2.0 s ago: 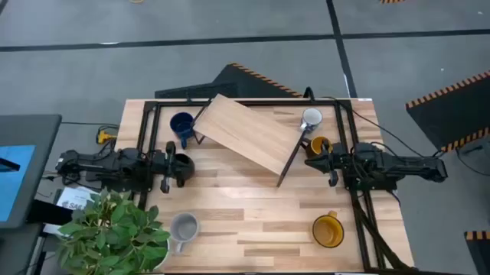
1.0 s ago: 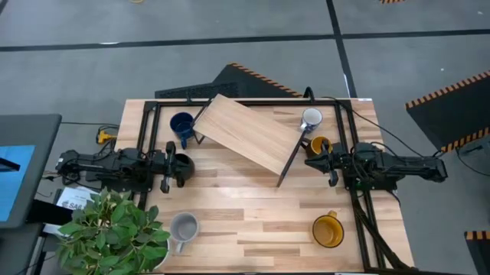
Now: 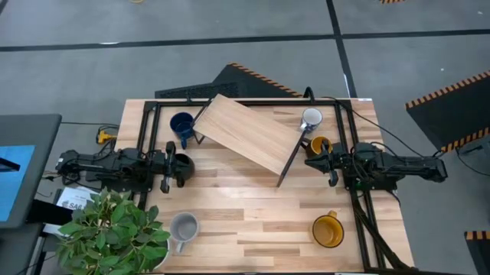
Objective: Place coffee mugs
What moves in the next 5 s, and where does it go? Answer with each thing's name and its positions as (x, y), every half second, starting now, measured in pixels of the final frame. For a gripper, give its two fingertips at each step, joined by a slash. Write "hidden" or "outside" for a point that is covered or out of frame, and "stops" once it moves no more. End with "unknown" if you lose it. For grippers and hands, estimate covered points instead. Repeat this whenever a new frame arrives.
robot's left gripper: (193, 169)/(193, 169) (193, 169)/(193, 169) (193, 169)/(193, 169) (193, 169)/(193, 169) (193, 169)/(193, 169) (193, 169)/(193, 169) (191, 158)/(191, 158) (194, 159)/(195, 164) (187, 162)/(192, 170) (186, 172)/(191, 179) (189, 177)/(189, 177)

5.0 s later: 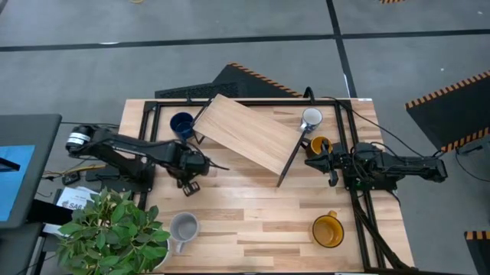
black mug: (182, 168) (203, 138) (212, 119) (219, 104) (223, 99) stops
robot's left gripper: (189, 177)/(189, 177) (223, 147)/(223, 147) (236, 115)/(236, 116) (231, 105)/(231, 105) (233, 110)/(233, 110) (231, 105)/(233, 107) (232, 104)/(236, 108) (232, 94)/(236, 98) (229, 85)/(233, 91) (229, 127)/(231, 134) (210, 147)/(210, 156)

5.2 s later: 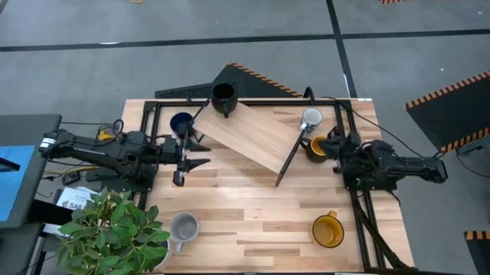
white mug with blue pattern: (311, 121) (311, 121) (311, 121) (310, 117) (309, 110) (304, 105) (279, 109) (255, 113) (249, 114) stops
robot's right gripper: (317, 139)/(316, 137) (323, 111)/(327, 110) (321, 113)/(329, 112) (315, 113)/(323, 114) (314, 118)/(319, 118) (316, 93)/(317, 93) (272, 104)/(273, 103) (255, 106)/(256, 105) (255, 107)/(257, 106) (249, 103)/(253, 101) (252, 92)/(255, 90)

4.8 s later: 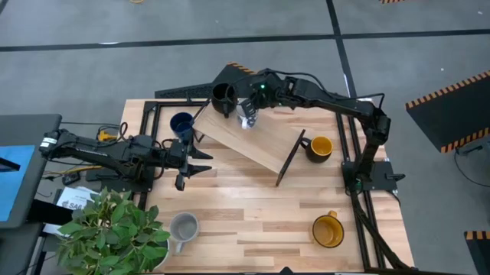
dark blue mug: (182, 128) (182, 128) (182, 128) (182, 128) (182, 128) (182, 128) (182, 128) (183, 128) (183, 128) (180, 131) (171, 133)
robot's left gripper: (213, 158)/(212, 166) (213, 160)/(212, 168) (214, 157)/(213, 165) (214, 133)/(217, 141) (175, 122)/(180, 127) (177, 132)/(181, 137) (173, 130)/(174, 137) (175, 130)/(175, 136) (178, 132)/(178, 137) (170, 139)/(170, 140) (166, 142)/(166, 142)
robot's right gripper: (248, 98)/(252, 96) (278, 92)/(281, 89) (299, 119)/(302, 116) (290, 125)/(293, 122) (290, 125)/(293, 122) (287, 127)/(290, 124) stops

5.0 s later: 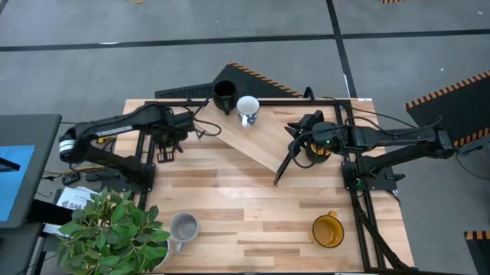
dark blue mug: (171, 133) (199, 141) (203, 132) (207, 125) (208, 122) stops
robot's left gripper: (166, 142)/(166, 142) (196, 147)/(196, 147) (205, 138)/(205, 138) (203, 130)/(203, 131) (205, 126)/(204, 129) (208, 119)/(208, 126) (201, 116)/(202, 127) (208, 126)/(210, 137) (216, 131)/(218, 142) (206, 140)/(209, 150) (198, 127)/(201, 131)

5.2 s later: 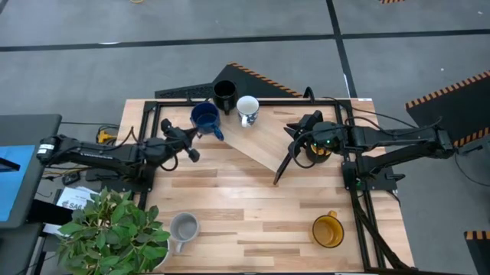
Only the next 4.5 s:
robot's left gripper: (199, 127)/(199, 127) (200, 122)/(200, 122) (201, 130)/(201, 130) (200, 146)/(200, 146) (200, 150)/(200, 150) (196, 148)/(196, 148) stops
robot's right gripper: (284, 128)/(286, 125) (284, 128)/(286, 125) (284, 133)/(287, 129) (285, 144)/(287, 140) (292, 140)/(294, 137) (295, 142)/(296, 140) (294, 141)/(295, 139) (294, 141)/(295, 139) (296, 134)/(297, 132) (315, 126)/(321, 121)

